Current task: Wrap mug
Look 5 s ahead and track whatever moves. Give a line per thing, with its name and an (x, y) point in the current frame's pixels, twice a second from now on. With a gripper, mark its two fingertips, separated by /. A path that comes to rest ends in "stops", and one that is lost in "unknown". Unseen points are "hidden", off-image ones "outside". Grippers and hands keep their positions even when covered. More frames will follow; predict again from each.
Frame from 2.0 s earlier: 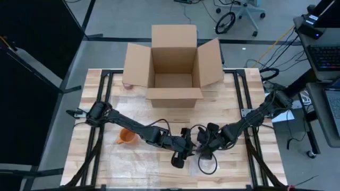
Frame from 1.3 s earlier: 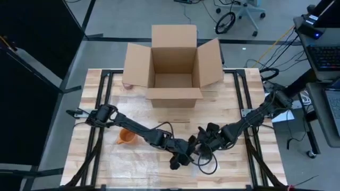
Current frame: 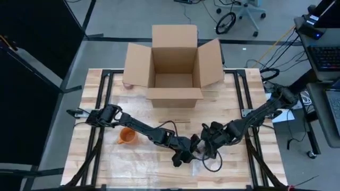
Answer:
right gripper: (200, 145)/(201, 151) (207, 142)/(206, 150) (203, 146)/(204, 154) (196, 147)/(197, 154) (194, 148)/(195, 153) (192, 149)/(193, 151) (192, 150)/(193, 152) (202, 145)/(203, 153) (204, 147)/(204, 153) (203, 150)/(203, 153) (205, 152)/(205, 154)

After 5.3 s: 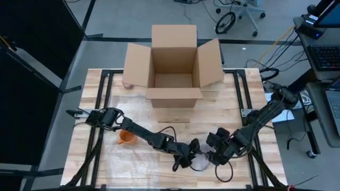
left gripper: (203, 153)/(201, 154) (204, 150)/(203, 152) (205, 148)/(204, 150) (205, 148)/(204, 150) (205, 147)/(203, 150) (203, 142)/(200, 150) (200, 140)/(197, 150) (195, 143)/(194, 151) stops
right gripper: (207, 152)/(207, 154) (210, 146)/(208, 152) (212, 142)/(209, 152) (207, 143)/(204, 153) (202, 145)/(201, 154) (204, 148)/(203, 154) (205, 151)/(205, 154) (205, 152)/(205, 154) (205, 152)/(205, 154) stops

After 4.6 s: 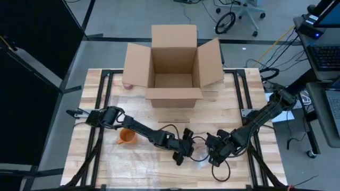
left gripper: (195, 142)/(194, 151) (198, 145)/(195, 154) (202, 151)/(198, 158) (204, 152)/(200, 158) stops
right gripper: (207, 151)/(208, 154) (207, 150)/(207, 153) (204, 148)/(204, 152) (204, 146)/(204, 150) (206, 144)/(207, 148) (209, 142)/(209, 145) (207, 144)/(207, 147) (205, 145)/(205, 149) (206, 142)/(205, 147) (206, 140)/(204, 147) (202, 144)/(201, 150)

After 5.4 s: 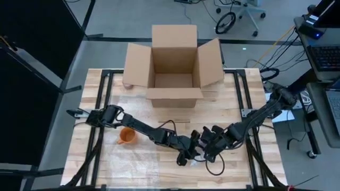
right gripper: (198, 146)/(199, 149) (203, 141)/(204, 146) (201, 141)/(204, 147) (205, 139)/(206, 145) (206, 142)/(208, 150) (207, 141)/(209, 150) (207, 140)/(210, 150) (206, 142)/(207, 150) (205, 142)/(206, 149) (204, 141)/(205, 149) (202, 142)/(204, 149)

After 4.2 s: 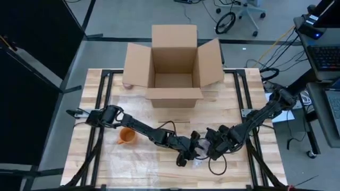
pink mug: (203, 149) (203, 149) (203, 149) (203, 149) (203, 149) (203, 149) (203, 149) (203, 149) (203, 149) (201, 145) (194, 130)
bubble wrap sheet: (202, 151) (202, 151) (202, 151) (202, 151) (202, 151) (202, 151) (202, 151) (202, 151) (202, 151) (201, 149) (195, 134)
left gripper: (204, 149)/(200, 155) (204, 149)/(200, 155) (204, 149)/(200, 155) (204, 149)/(200, 155) (204, 149)/(200, 155) (204, 149)/(200, 155) (204, 149)/(200, 155) (203, 145)/(199, 152) (201, 138)/(198, 146) (190, 135)/(187, 144) (173, 132)/(171, 141)
right gripper: (205, 141)/(207, 149) (203, 141)/(205, 149) (201, 142)/(203, 149) (199, 143)/(201, 149) (205, 141)/(205, 146) (200, 143)/(201, 148) (195, 145)/(197, 148) (197, 144)/(199, 147) (201, 142)/(202, 145) (201, 137)/(202, 139) (196, 118)/(198, 120)

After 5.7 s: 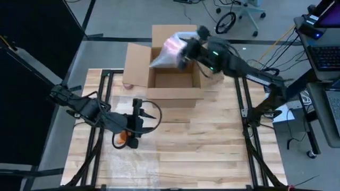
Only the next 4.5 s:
pink mug: (173, 47) (178, 72) (175, 83) (175, 84) (175, 85) (175, 85) (175, 85) (175, 86) stops
bubble wrap sheet: (172, 51) (175, 75) (175, 82) (176, 83) (176, 84) (177, 84) (177, 84) (177, 84) stops
left gripper: (157, 118)/(154, 128) (156, 115)/(155, 125) (155, 114)/(155, 124) (155, 114)/(155, 124) (155, 114)/(155, 124) (151, 113)/(152, 123) (146, 118)/(147, 127) (143, 135)/(145, 145) (142, 151)/(144, 160) (142, 168)/(144, 178)
right gripper: (178, 38)/(180, 41) (179, 68)/(181, 70) (176, 79)/(179, 80) (172, 80)/(182, 80) (176, 70)/(180, 77) (184, 62)/(184, 73) (189, 80)/(187, 93) (185, 110)/(185, 123) (176, 137)/(177, 149) (176, 151)/(177, 163)

